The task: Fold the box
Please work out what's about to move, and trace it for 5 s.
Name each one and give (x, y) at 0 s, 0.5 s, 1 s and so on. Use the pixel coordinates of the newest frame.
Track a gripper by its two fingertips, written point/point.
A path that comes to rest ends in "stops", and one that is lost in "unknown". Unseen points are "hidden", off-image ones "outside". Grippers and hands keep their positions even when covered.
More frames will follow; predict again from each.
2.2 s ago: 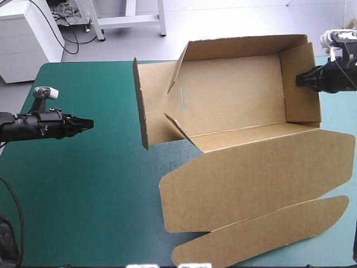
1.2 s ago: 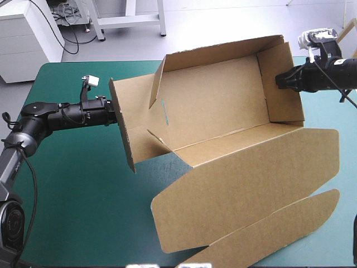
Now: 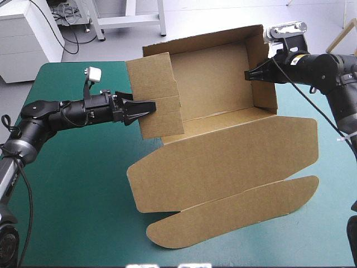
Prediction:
brown cardboard box: (221, 137) (223, 131) (221, 127) (218, 123) (211, 145) (204, 167) (208, 186) (205, 187) (202, 186) stops
left gripper: (156, 107)/(137, 98) (177, 99)/(159, 89) (177, 95)/(164, 85) (172, 91)/(166, 82) (166, 100)/(160, 94) (162, 110)/(155, 108) (165, 132)/(160, 130) (167, 130)/(155, 126) (165, 124)/(147, 118) (139, 107)/(118, 100) (98, 111)/(72, 102)
right gripper: (263, 75)/(269, 74) (266, 73)/(272, 72) (267, 71)/(272, 70) (266, 70)/(272, 69) (258, 87)/(263, 87) (249, 105)/(255, 105) (247, 123)/(252, 122) (238, 125)/(255, 123) (230, 125)/(259, 121) (238, 113)/(265, 109) (241, 113)/(268, 108)

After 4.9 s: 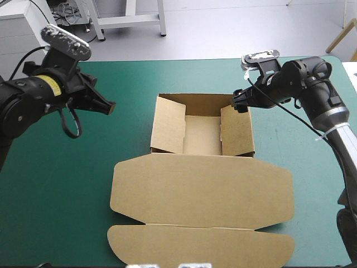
brown cardboard box: (202, 186) (202, 186) (201, 186) (212, 178) (244, 160) (273, 148) (291, 154) (300, 155) (302, 154) stops
left gripper: (102, 102)/(75, 93) (88, 163)/(62, 152) (89, 202)/(62, 191) (89, 205)/(62, 193) (89, 206)/(62, 194) (88, 207)/(61, 195) (88, 207)/(61, 195) (88, 206)/(62, 194) (89, 204)/(62, 193) (88, 205)/(62, 193) (88, 218)/(62, 206)
right gripper: (242, 111)/(269, 107) (238, 122)/(264, 117) (237, 127)/(255, 125) (255, 125)/(261, 124) (290, 109)/(296, 109) (322, 98)/(328, 99) (343, 104)/(349, 106) (342, 99)/(354, 102) (328, 88)/(349, 91) (298, 114)/(324, 114) (286, 176)/(314, 172)

